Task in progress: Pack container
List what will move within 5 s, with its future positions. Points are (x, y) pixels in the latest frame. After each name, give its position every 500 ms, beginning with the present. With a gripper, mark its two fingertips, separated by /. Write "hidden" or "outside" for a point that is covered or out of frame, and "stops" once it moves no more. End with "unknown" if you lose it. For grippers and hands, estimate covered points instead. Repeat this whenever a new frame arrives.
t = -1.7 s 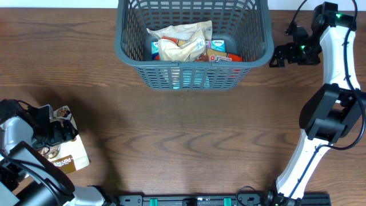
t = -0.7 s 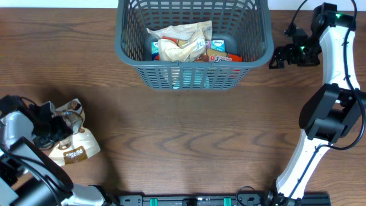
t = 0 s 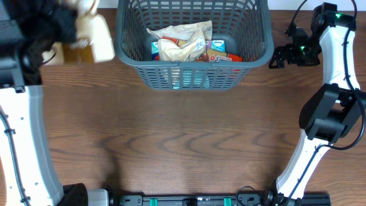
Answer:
beige and brown snack pouch: (81, 32) (143, 31) (178, 37) (175, 42) stops
robot's left gripper: (66, 2)/(68, 3) (169, 3)/(170, 4) (180, 23)/(180, 24) (171, 31)/(179, 57) outside/(140, 6) (35, 21)/(76, 26) (38, 52)/(80, 55) (67, 104)/(102, 103) (72, 110)/(106, 108) stops
robot's right gripper: (272, 67)/(296, 66) (272, 67)/(295, 66) (272, 67)/(295, 66) (273, 65)/(296, 64) (286, 25)/(313, 21) (295, 15)/(326, 10) (295, 26)/(330, 21) (283, 43)/(322, 34) (283, 80)/(323, 70) (266, 113)/(299, 106) (261, 123)/(291, 117)

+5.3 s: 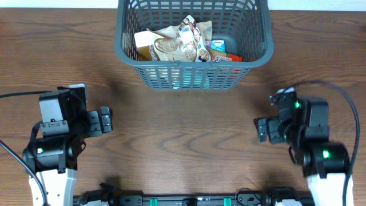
robot's left gripper: (72, 110)/(106, 108) (72, 110)/(106, 108) (72, 110)/(106, 108) (72, 110)/(106, 108) (72, 110)/(106, 108) (72, 110)/(106, 108) (72, 110)/(106, 108) (72, 110)/(106, 108) (79, 98)/(114, 99) (92, 110)/(124, 113) (97, 112)/(129, 116)

